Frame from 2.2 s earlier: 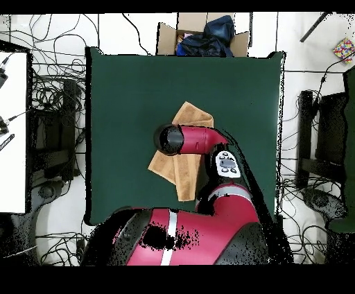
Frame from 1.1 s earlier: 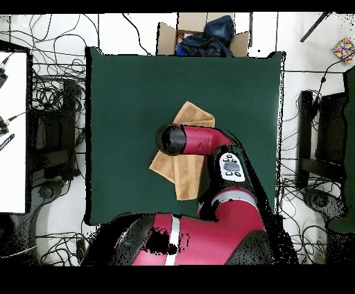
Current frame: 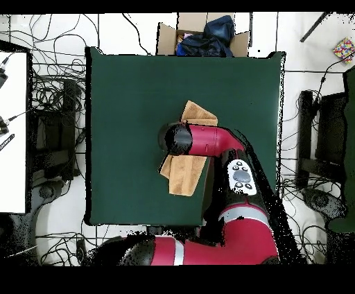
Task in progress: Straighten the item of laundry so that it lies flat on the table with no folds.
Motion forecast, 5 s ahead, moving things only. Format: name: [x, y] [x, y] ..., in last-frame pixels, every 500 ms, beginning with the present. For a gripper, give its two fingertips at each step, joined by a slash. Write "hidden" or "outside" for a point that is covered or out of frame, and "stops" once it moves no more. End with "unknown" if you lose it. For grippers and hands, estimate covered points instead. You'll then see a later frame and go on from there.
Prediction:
gripper: [181, 131]/[181, 131] [181, 131]/[181, 131] [181, 131]/[181, 131] [181, 130]/[181, 130] [183, 130]/[183, 130] [182, 130]/[182, 130] [183, 129]/[183, 129] [184, 127]/[184, 127] [184, 126]/[184, 126] [192, 127]/[192, 127] [211, 136]/[211, 136]

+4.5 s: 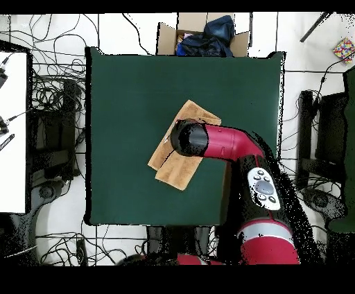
tan towel: [184, 144] [186, 144] [188, 146] [189, 147] [189, 147] [190, 148] [191, 149] stops
gripper: [192, 127]/[192, 127] [211, 135]/[211, 135] [219, 140]/[219, 140] [218, 139]/[218, 139] [217, 139]/[217, 139] [219, 143]/[219, 143] [225, 143]/[226, 143] [223, 140]/[233, 141] [225, 140]/[236, 141] [212, 138]/[222, 138] [183, 132]/[193, 131]

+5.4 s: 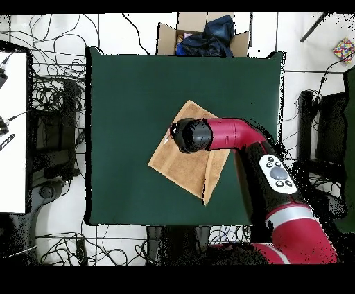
tan towel: [194, 150] [194, 150] [194, 150] [194, 150] [194, 150] [195, 150] [196, 150] [196, 150] [198, 151] [202, 153] [203, 154]
gripper: [177, 129]/[187, 128] [187, 134]/[197, 133] [196, 133]/[206, 133] [195, 133]/[204, 132] [195, 132]/[204, 132] [199, 132]/[208, 132] [210, 132]/[219, 132] [215, 130]/[225, 131] [219, 132]/[228, 132] [232, 142]/[242, 143] [244, 142]/[254, 143]

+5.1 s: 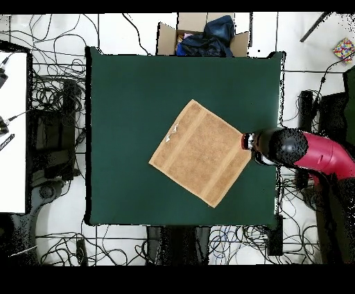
gripper: [245, 140]/[255, 140] [241, 138]/[253, 139] [229, 140]/[241, 139] [215, 138]/[227, 137] [205, 142]/[216, 140] [199, 147]/[211, 144] [201, 145]/[213, 143] stops

